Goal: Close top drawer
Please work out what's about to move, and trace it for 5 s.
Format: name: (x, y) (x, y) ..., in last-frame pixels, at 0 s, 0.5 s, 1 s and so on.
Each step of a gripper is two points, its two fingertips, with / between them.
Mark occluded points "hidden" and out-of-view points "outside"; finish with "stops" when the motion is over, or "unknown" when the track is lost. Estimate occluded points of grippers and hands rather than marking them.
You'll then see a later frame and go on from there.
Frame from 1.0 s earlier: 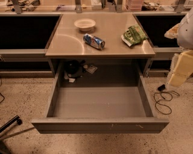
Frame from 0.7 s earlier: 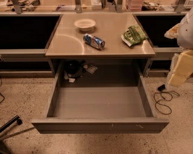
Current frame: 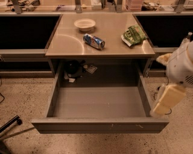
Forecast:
gray top drawer: (100, 95) (100, 95) (100, 95) (100, 95) (100, 95) (100, 95) (100, 95) (99, 93) (99, 88) (99, 86) (99, 84)
robot gripper: (157, 60)/(153, 115) (140, 84)/(135, 139) (125, 105)/(122, 153) (123, 113)/(121, 153) (124, 117)/(122, 153) (125, 122)/(124, 153) (123, 125)/(122, 153) (119, 125)/(118, 153) (111, 119)/(109, 153) (106, 116)/(103, 153) (102, 111)/(100, 146)

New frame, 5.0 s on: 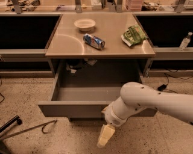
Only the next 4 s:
gray top drawer: (99, 84) (99, 78) (99, 75) (98, 73) (98, 70) (98, 68) (98, 68) (98, 68) (98, 66)
robot gripper: (102, 111)/(100, 146) (99, 100)/(96, 135) (98, 94)/(95, 127) (97, 88)/(95, 120) (98, 80)/(94, 112) (98, 77)/(93, 108) (97, 80)/(93, 110) (97, 80)/(93, 110) (98, 77)/(94, 104)

